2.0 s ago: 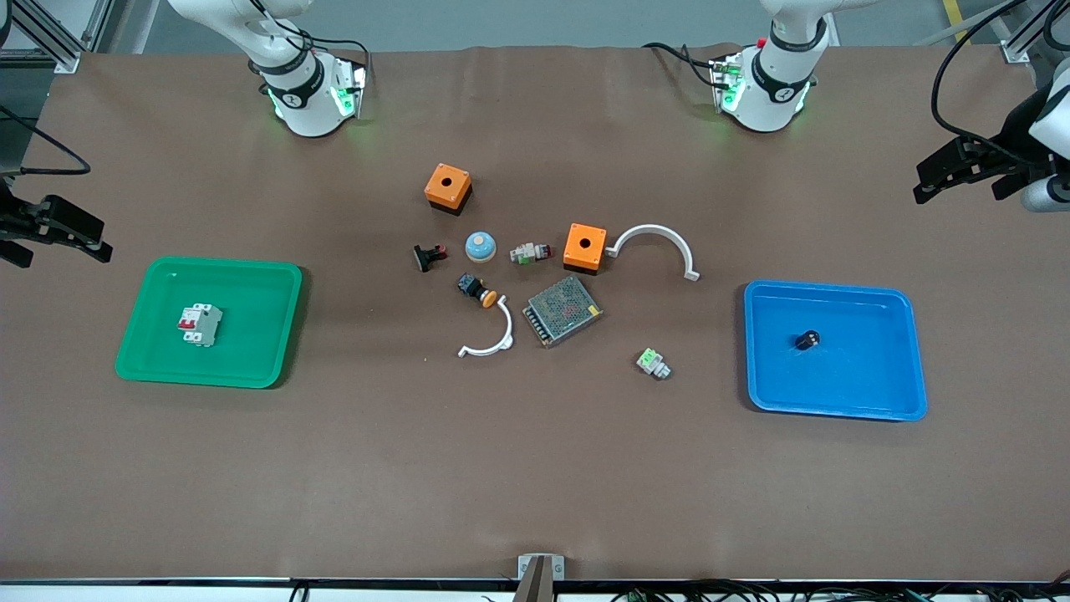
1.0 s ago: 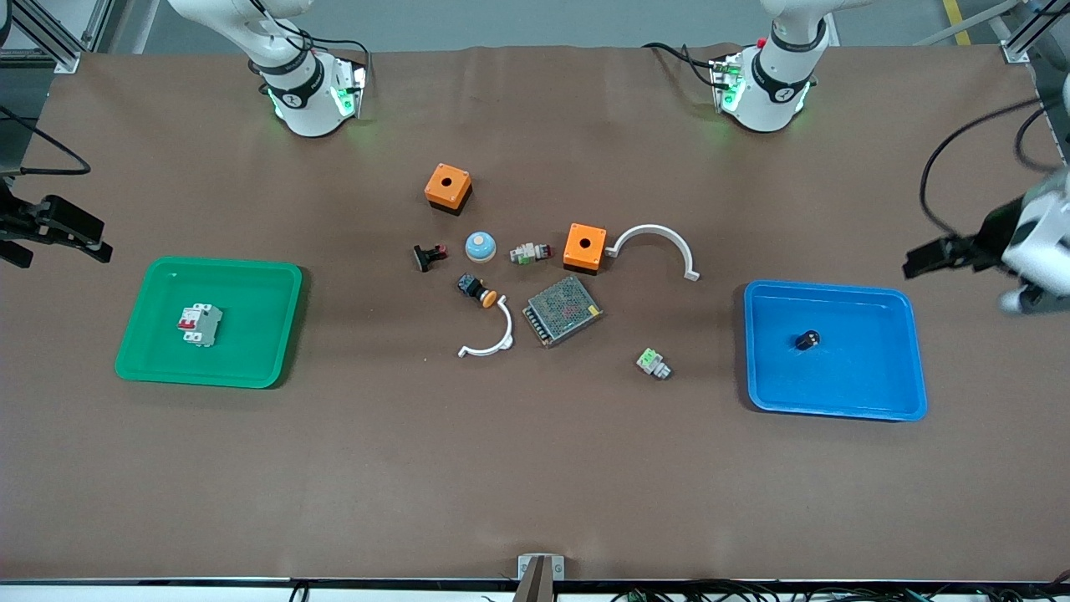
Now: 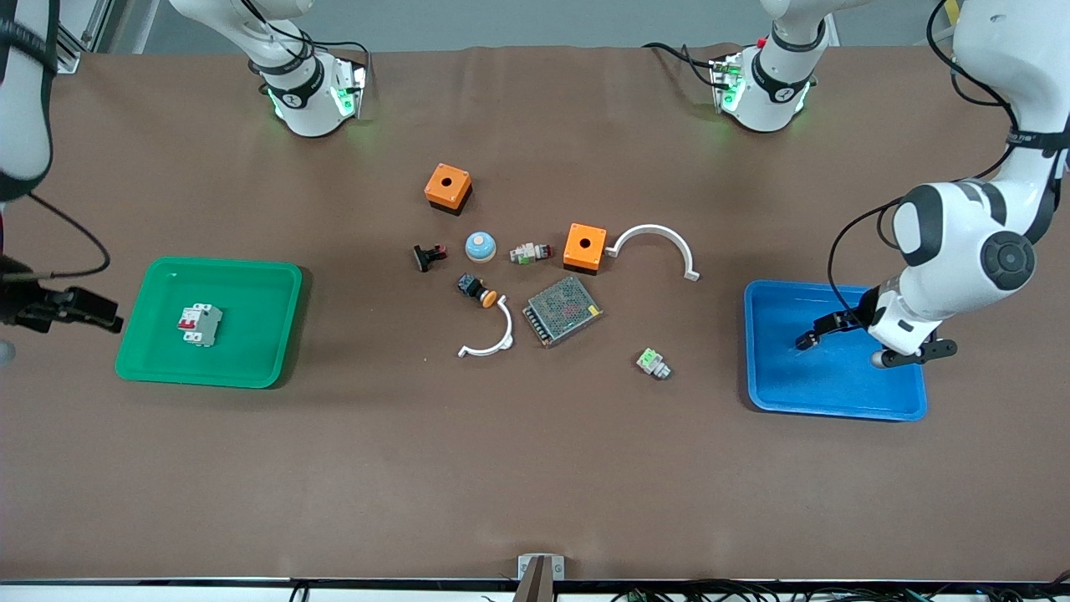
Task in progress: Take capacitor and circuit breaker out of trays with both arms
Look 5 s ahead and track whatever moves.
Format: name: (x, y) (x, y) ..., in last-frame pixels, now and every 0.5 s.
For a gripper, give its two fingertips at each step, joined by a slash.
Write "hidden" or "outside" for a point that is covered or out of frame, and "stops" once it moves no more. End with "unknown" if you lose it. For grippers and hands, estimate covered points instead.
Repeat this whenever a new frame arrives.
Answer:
small black capacitor: (808, 339) (808, 339) (808, 339) (808, 339) (808, 339) (776, 344) (708, 324) (640, 304) stops
robot's left gripper: (818, 332)/(860, 324) (801, 341)/(838, 334) (789, 345)/(822, 341) (792, 345)/(817, 342) (795, 344)/(810, 342) (766, 349)/(783, 348) (676, 321)/(692, 318) (639, 305)/(654, 301) (634, 308)/(649, 303) (631, 328)/(665, 317) (741, 371)/(791, 348)
robot's right gripper: (51, 327)/(117, 327) (86, 354)/(142, 357) (133, 343)/(182, 346) (152, 327)/(197, 328) (156, 323)/(196, 323) (161, 321)/(196, 321) (160, 321)/(198, 321) (157, 322)/(200, 321) (157, 322)/(200, 320) (175, 321)/(208, 321) (184, 318)/(203, 318)

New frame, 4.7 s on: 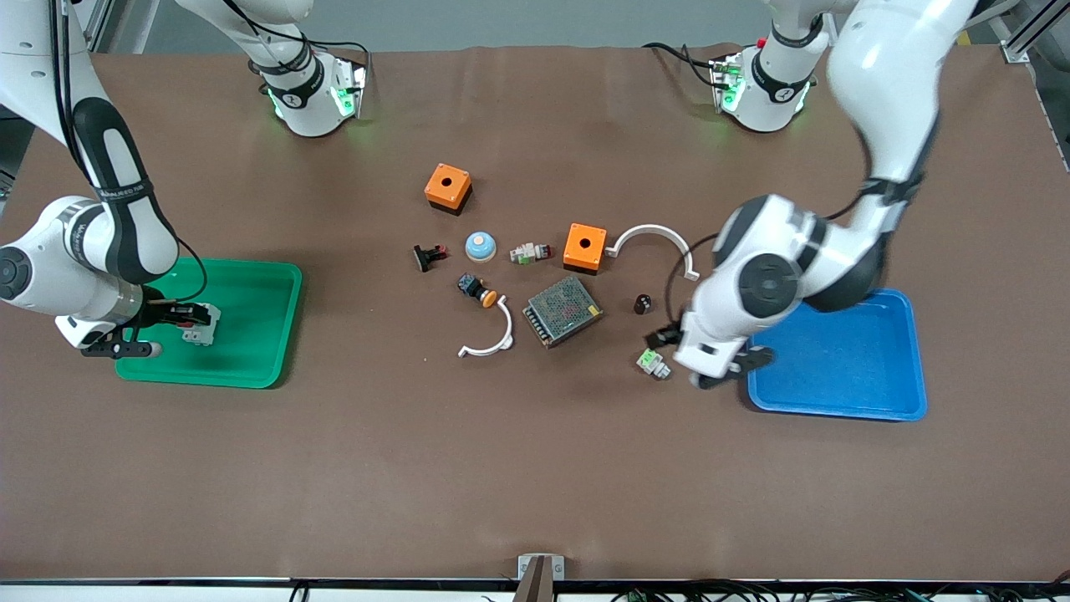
white and red circuit breaker: (199, 324) (199, 324) (199, 324) (228, 336) (328, 339) (389, 347) (416, 347) (427, 346) stops
robot's left gripper: (656, 340)/(701, 323) (779, 382)/(830, 356) (854, 353)/(916, 328) (883, 326)/(946, 303) (938, 259)/(1017, 254) (941, 212)/(1015, 208) (921, 202)/(993, 200) (884, 197)/(955, 198) (878, 183)/(947, 180) (865, 184)/(933, 176) (867, 184)/(935, 176)
robot's right gripper: (179, 320)/(206, 320) (184, 317)/(202, 317) (185, 319)/(202, 319) (213, 330)/(233, 332) (324, 329)/(345, 331) (382, 338)/(401, 341) (407, 338)/(426, 341) (419, 337)/(437, 340) (404, 334)/(443, 340) (283, 300)/(336, 303) (152, 241)/(210, 238)

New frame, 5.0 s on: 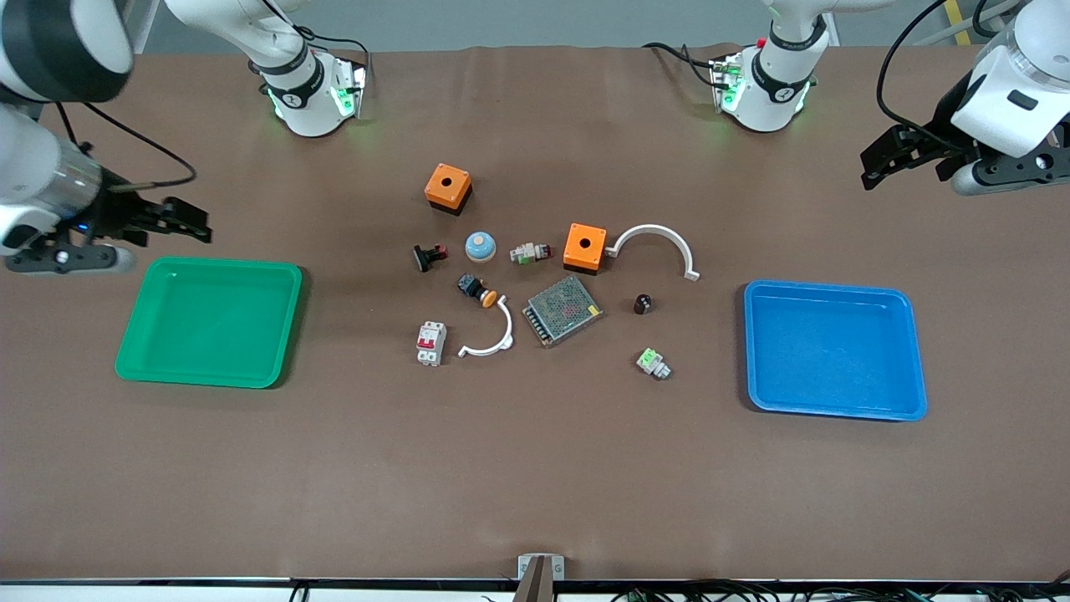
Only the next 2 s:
robot's right gripper: (150, 241)/(208, 237) (68, 227)/(130, 222) (33, 232)/(96, 229) (18, 239)/(86, 235) outside/(74, 254)

